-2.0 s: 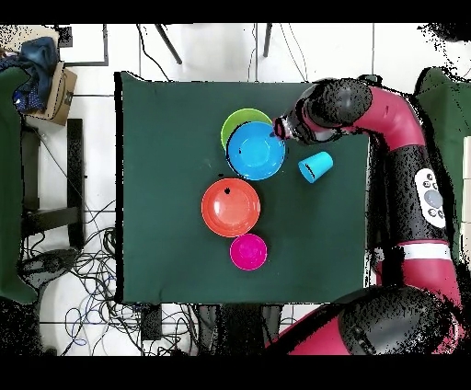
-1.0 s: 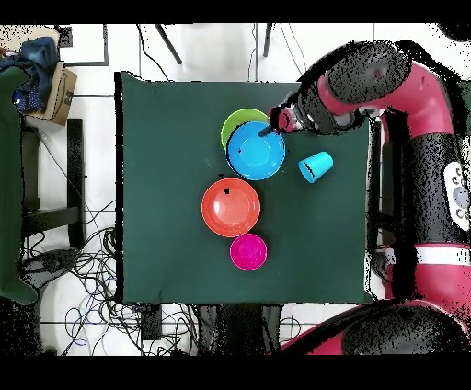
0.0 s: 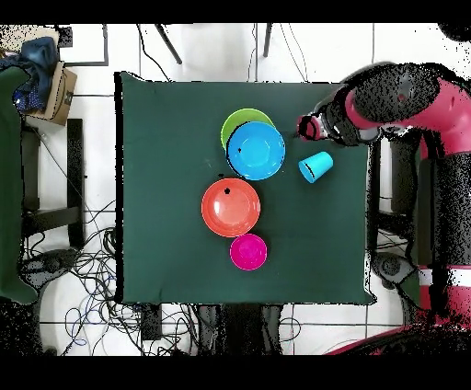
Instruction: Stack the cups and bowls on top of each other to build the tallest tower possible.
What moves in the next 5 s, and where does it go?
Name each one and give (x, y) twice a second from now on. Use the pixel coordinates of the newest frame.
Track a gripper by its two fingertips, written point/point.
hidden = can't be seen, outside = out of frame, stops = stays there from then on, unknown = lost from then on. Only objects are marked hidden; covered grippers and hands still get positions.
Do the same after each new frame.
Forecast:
gripper: (299, 135)/(313, 131) (303, 142)/(317, 138) (300, 147)/(313, 142) (298, 146)/(311, 142) (298, 147)/(311, 142) (300, 147)/(313, 141) (299, 139)/(312, 133) (305, 132)/(319, 125) (307, 132)/(320, 125) (305, 136)/(318, 129) (303, 136)/(316, 129)

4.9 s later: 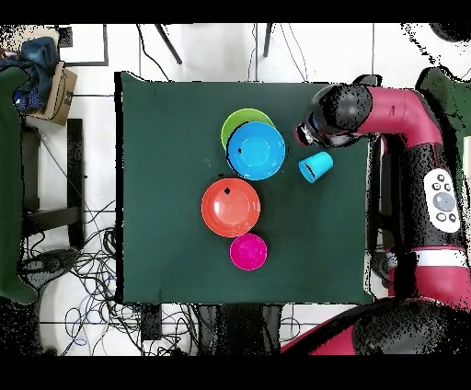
blue bowl: (255, 151) (255, 151) (244, 159) (241, 166) (241, 171) stops
gripper: (304, 137)/(317, 130) (291, 143)/(303, 136) (277, 154)/(289, 148) (273, 160)/(284, 154) (273, 161)/(284, 154) (268, 158)/(279, 151) (266, 143)/(277, 138) (267, 125)/(280, 120) (268, 108)/(281, 104) (248, 99)/(261, 94) (223, 98)/(236, 93)

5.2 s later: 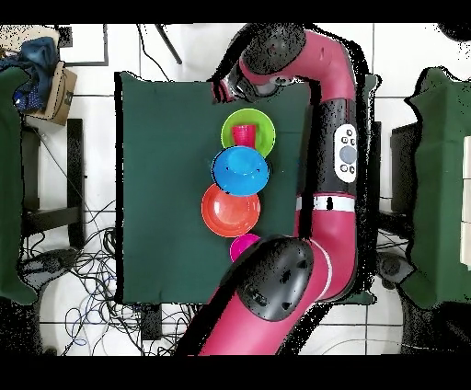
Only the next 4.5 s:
blue bowl: (241, 171) (241, 171) (241, 171) (241, 171) (241, 171) (240, 171) (238, 171) (230, 171) (208, 155) (208, 139)
green bowl: (248, 135) (248, 135) (248, 135) (248, 135) (248, 135) (248, 135) (249, 138) (253, 143) (256, 151) (257, 151)
pink cup: (244, 138) (244, 138) (244, 138) (244, 138) (244, 138) (245, 138) (249, 142) (253, 149) (255, 158) (257, 159)
gripper: (219, 99)/(232, 95) (224, 101)/(236, 96) (233, 108)/(246, 104) (241, 117)/(253, 113) (236, 127)/(247, 123) (231, 132)/(242, 129) (232, 137)/(243, 134) (240, 153)/(240, 153) (243, 160)/(243, 160) (247, 160)/(247, 160)

